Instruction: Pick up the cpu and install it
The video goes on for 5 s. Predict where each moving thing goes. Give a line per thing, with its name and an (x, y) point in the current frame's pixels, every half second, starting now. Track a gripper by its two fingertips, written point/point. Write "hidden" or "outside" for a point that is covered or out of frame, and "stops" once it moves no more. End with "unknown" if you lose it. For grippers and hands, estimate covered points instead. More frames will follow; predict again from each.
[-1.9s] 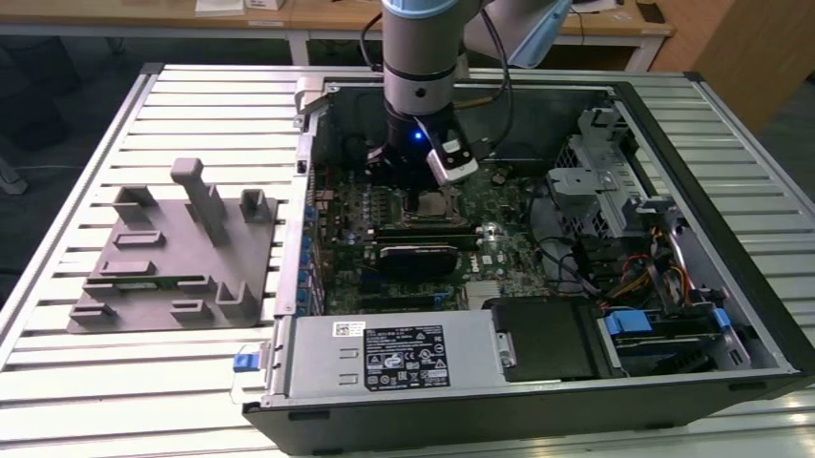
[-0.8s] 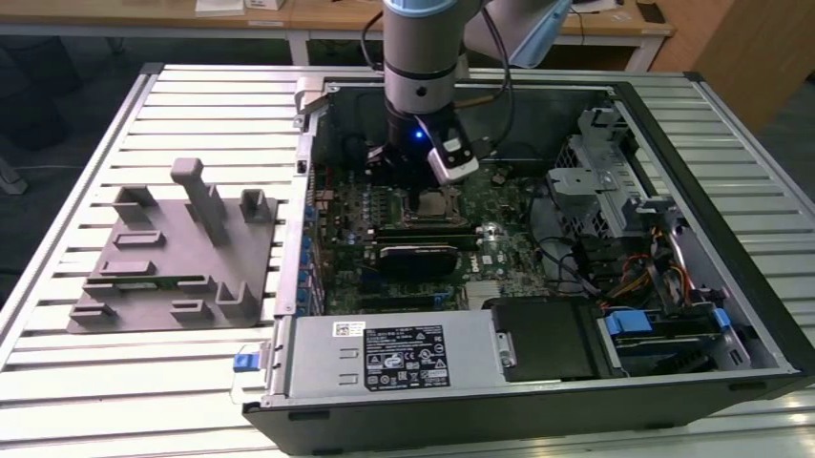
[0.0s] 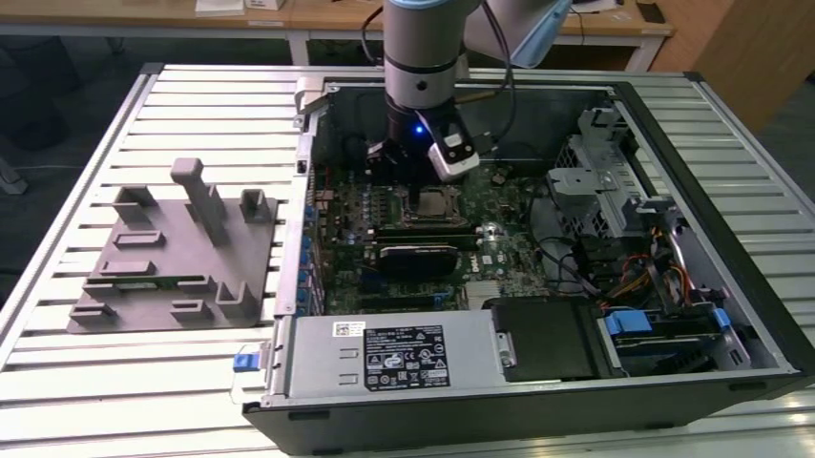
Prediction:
gripper: (414, 200)/(414, 200) (415, 196)/(414, 196) (415, 193)/(415, 193) (415, 191)/(415, 191) (421, 191)/(421, 191) (431, 191)/(430, 191) (434, 190)/(433, 190) (434, 186)/(434, 186) stops

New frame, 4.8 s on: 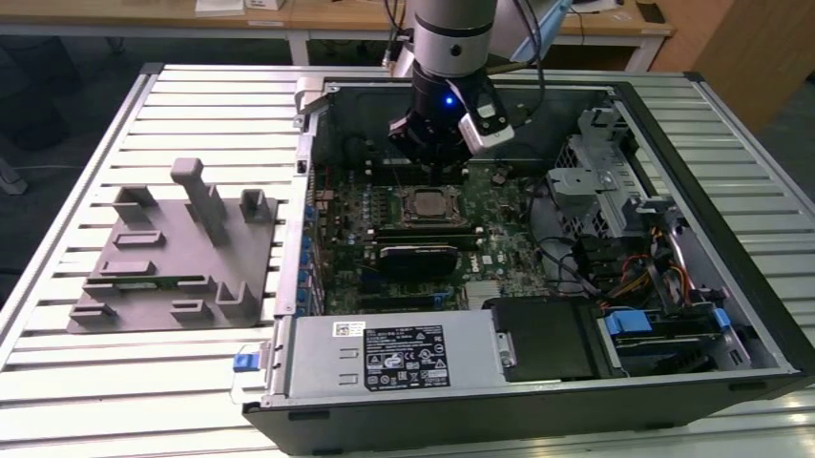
gripper: (435, 182)/(435, 182) (435, 182)/(435, 182) (433, 182)/(433, 182) (427, 182)/(427, 182) (420, 182)/(419, 182) (413, 182)/(412, 182) (404, 182)/(403, 182) (395, 182)/(395, 182) (388, 182)/(388, 182) stops

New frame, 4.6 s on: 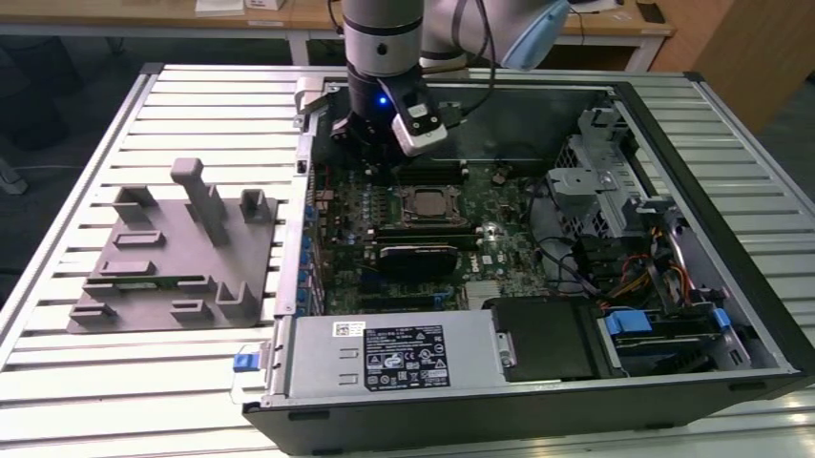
metal CPU socket lever: (388, 176) (389, 175) (390, 174) (392, 173) (394, 172) (395, 172) (396, 171) (405, 171) (416, 173) (423, 178) (423, 178)
gripper: (386, 183)/(385, 183) (385, 180)/(385, 180) (384, 175)/(383, 175) (382, 170)/(382, 170) (381, 164)/(380, 164) (381, 159)/(380, 159) (381, 159)/(381, 159) (390, 159)/(389, 159) (400, 159)/(400, 159) stops

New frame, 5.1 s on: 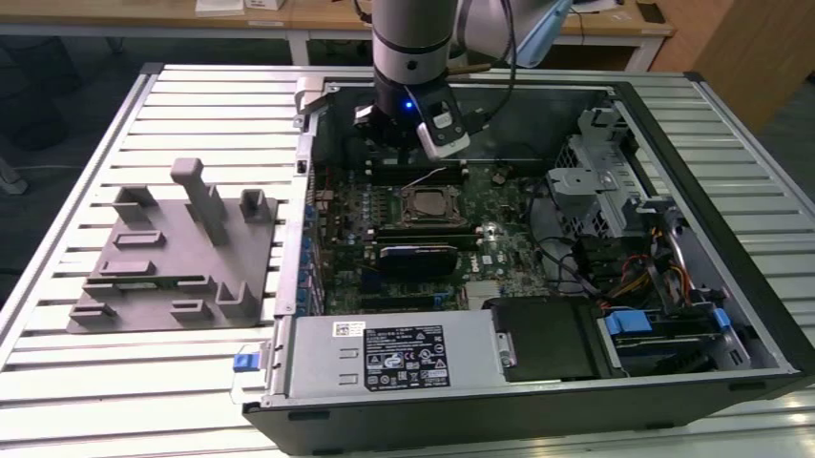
gripper: (404, 159)/(404, 159) (407, 160)/(406, 160) (411, 161)/(411, 161) (414, 163)/(414, 163) (418, 165)/(417, 165) (421, 166)/(421, 166) (423, 169)/(423, 169) stops

